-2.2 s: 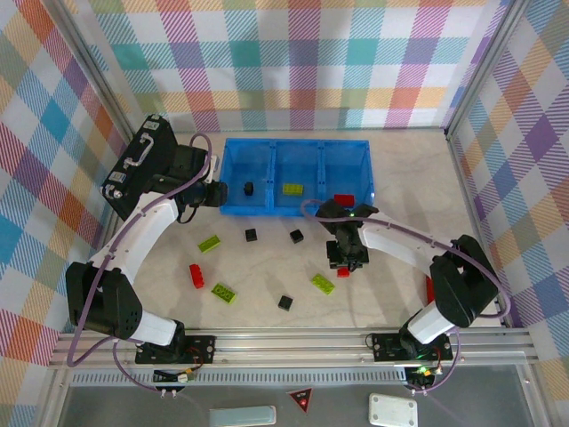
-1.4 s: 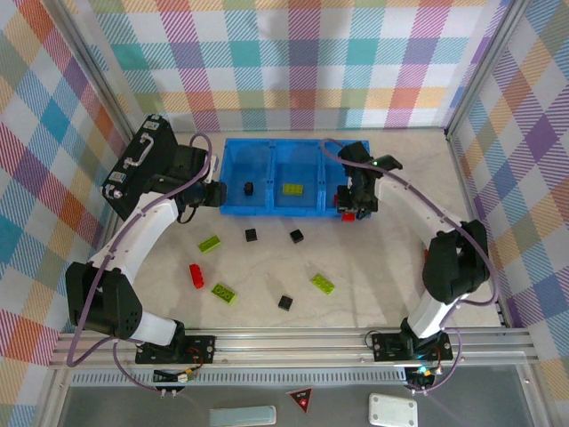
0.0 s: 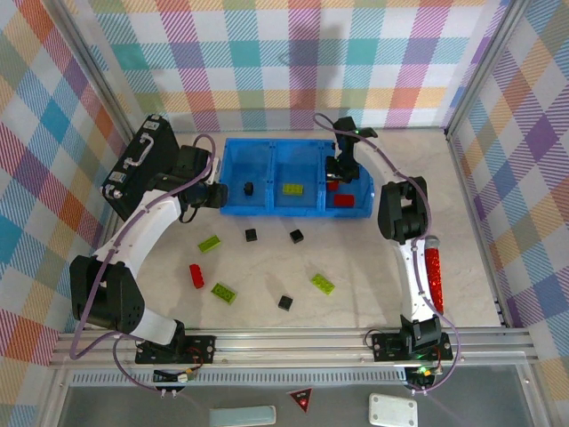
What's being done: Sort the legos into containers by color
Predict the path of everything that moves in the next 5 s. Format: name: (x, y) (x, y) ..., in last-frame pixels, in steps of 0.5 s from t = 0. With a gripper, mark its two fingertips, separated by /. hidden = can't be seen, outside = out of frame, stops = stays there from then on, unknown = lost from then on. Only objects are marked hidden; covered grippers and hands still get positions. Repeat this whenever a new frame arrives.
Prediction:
robot's left gripper: (206, 194)/(221, 195) (207, 194)/(222, 196) (207, 194)/(222, 196) (213, 196)/(228, 198) (225, 206)/(241, 206) (228, 230)/(244, 230) (237, 232)/(253, 231) (241, 239)/(257, 237) (246, 238)/(259, 236) (249, 237)/(258, 236) (247, 232)/(256, 231)
robot's right gripper: (329, 181)/(337, 182) (328, 182)/(339, 184) (330, 175)/(344, 176) (332, 189)/(346, 190) (327, 213)/(342, 212) (328, 228)/(343, 228) (328, 231)/(342, 231) (328, 231)/(343, 231) (329, 234)/(344, 234) (330, 235)/(345, 234) (331, 238)/(346, 238)

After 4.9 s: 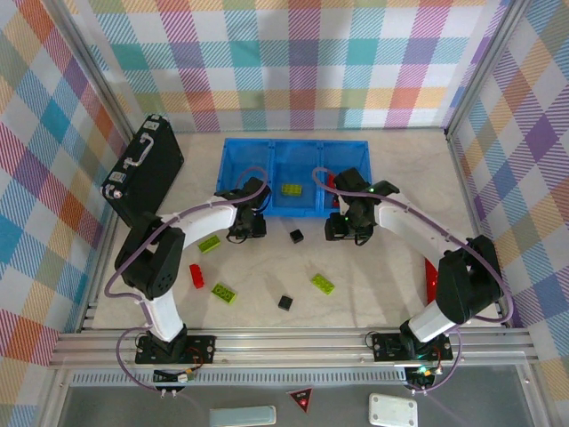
black lego brick: (251, 231) hidden hidden hidden hidden (241, 203) stops
robot's left gripper: (248, 233)/(257, 233) (239, 225)/(249, 224) (229, 204)/(239, 203) (234, 192)/(243, 191) (237, 199)/(246, 199) (238, 206)/(248, 205) (236, 206)/(249, 205) (234, 200)/(248, 199) (231, 199)/(245, 198) (218, 200)/(233, 199) (201, 213)/(216, 211)
robot's right gripper: (331, 237)/(346, 237) (331, 242)/(346, 241) (332, 247)/(348, 246) (334, 249)/(350, 248) (334, 250)/(350, 249) (333, 251)/(349, 250) (333, 252)/(349, 250) (332, 252)/(348, 250) (330, 253)/(347, 251) (320, 255)/(336, 252) (311, 273)/(327, 267)

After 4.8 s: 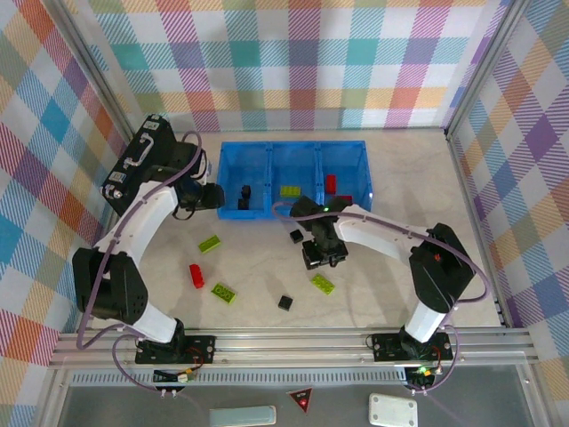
green lego brick: (323, 284) (323, 284) (322, 285) (322, 285) (321, 281) (310, 259) (295, 227) (298, 208) (301, 194) (304, 198) (311, 200)
robot's left gripper: (203, 204)/(218, 202) (201, 214)/(216, 213) stops
robot's right gripper: (314, 266)/(330, 261) (311, 284)/(326, 276) (311, 285)/(325, 277) (313, 284)/(322, 278) (314, 279)/(324, 273) (301, 254)/(311, 249) (287, 217)/(298, 214) (296, 191)/(307, 191) (299, 185)/(309, 184) (300, 189)/(311, 190) (301, 190)/(314, 190)

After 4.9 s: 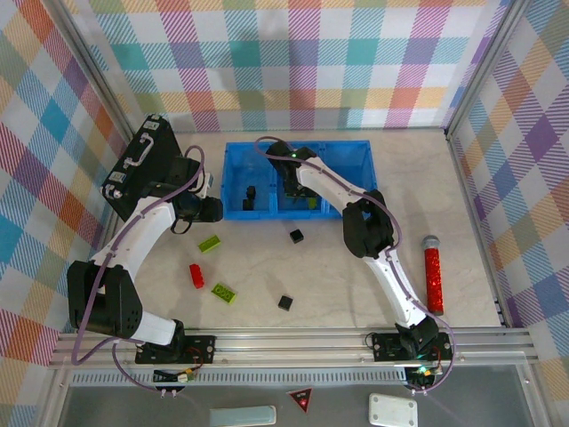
red lego brick: (196, 276) (196, 276) (196, 276) (196, 276) (196, 276) (196, 276) (198, 271) (204, 245) (218, 225) (236, 214) (253, 203)
robot's left gripper: (201, 213)/(216, 213) (202, 213)/(217, 213) (199, 222)/(215, 221) (191, 238)/(207, 235) (188, 265)/(204, 260) (189, 273)/(202, 267) (192, 270)/(199, 267) (197, 237)/(204, 234) (212, 216)/(218, 214) (232, 202)/(237, 199) (251, 196)/(256, 193)
robot's right gripper: (301, 190)/(314, 190) (300, 188)/(314, 188) (300, 191)/(315, 191) (306, 201)/(320, 202) (306, 208)/(320, 208) (307, 211)/(321, 211) (308, 209)/(322, 209) (307, 214)/(321, 214) (300, 215)/(314, 216) (289, 225)/(302, 226) (271, 223)/(286, 224)

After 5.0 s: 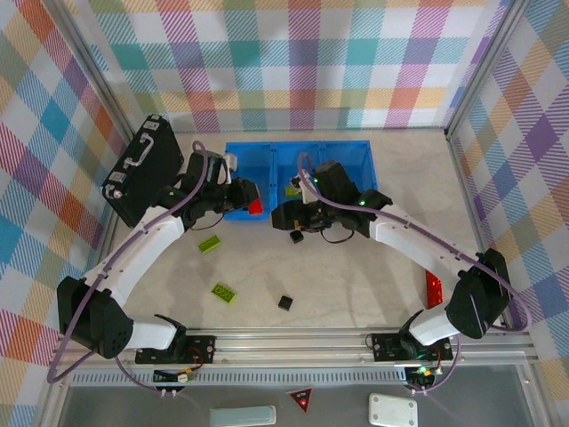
red lego brick: (253, 203) (257, 205) (261, 207) (265, 207) hidden hidden hidden (346, 187) stops
robot's left gripper: (251, 196)/(257, 193) (260, 199)/(265, 197) (260, 199)/(265, 196) (257, 198)/(265, 194) (254, 201)/(265, 194) (250, 203)/(262, 196) (245, 207)/(258, 201) (242, 210)/(255, 204) (238, 214)/(252, 209) (232, 227)/(247, 223) (230, 239)/(245, 236)
robot's right gripper: (271, 223)/(286, 224) (263, 217)/(277, 218) (261, 213)/(272, 213) (262, 210)/(269, 210) (287, 206)/(295, 206) (336, 187)/(345, 187) (341, 179)/(350, 179) (343, 189)/(352, 188) (342, 189)/(354, 189) (342, 181)/(355, 181) (334, 201)/(348, 202)

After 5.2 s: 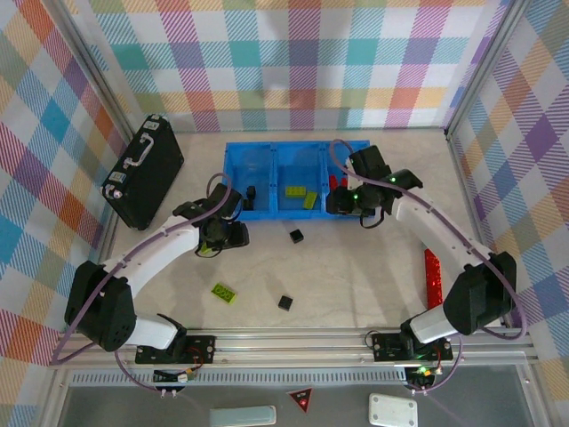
green lego brick: (224, 293) (224, 293) (224, 293) (224, 293) (228, 294) (233, 294) (237, 293) (237, 290) hidden hidden (300, 204)
robot's left gripper: (228, 243)/(242, 240) (220, 260)/(234, 257) (214, 283)/(232, 278) (208, 284)/(237, 279) (216, 291)/(248, 288) (222, 299)/(249, 301) (225, 295)/(246, 296) (229, 281)/(251, 282) (251, 251)/(273, 254) (278, 220)/(298, 223) (288, 201)/(307, 201)
robot's right gripper: (330, 208)/(344, 209) (325, 229)/(339, 229) (325, 229)/(339, 230) (324, 228)/(338, 229) (324, 228)/(338, 229) (324, 230)/(338, 230) (324, 230)/(338, 231) (324, 230)/(338, 231) (333, 232)/(349, 232) (345, 233)/(362, 234) (351, 238)/(367, 238)

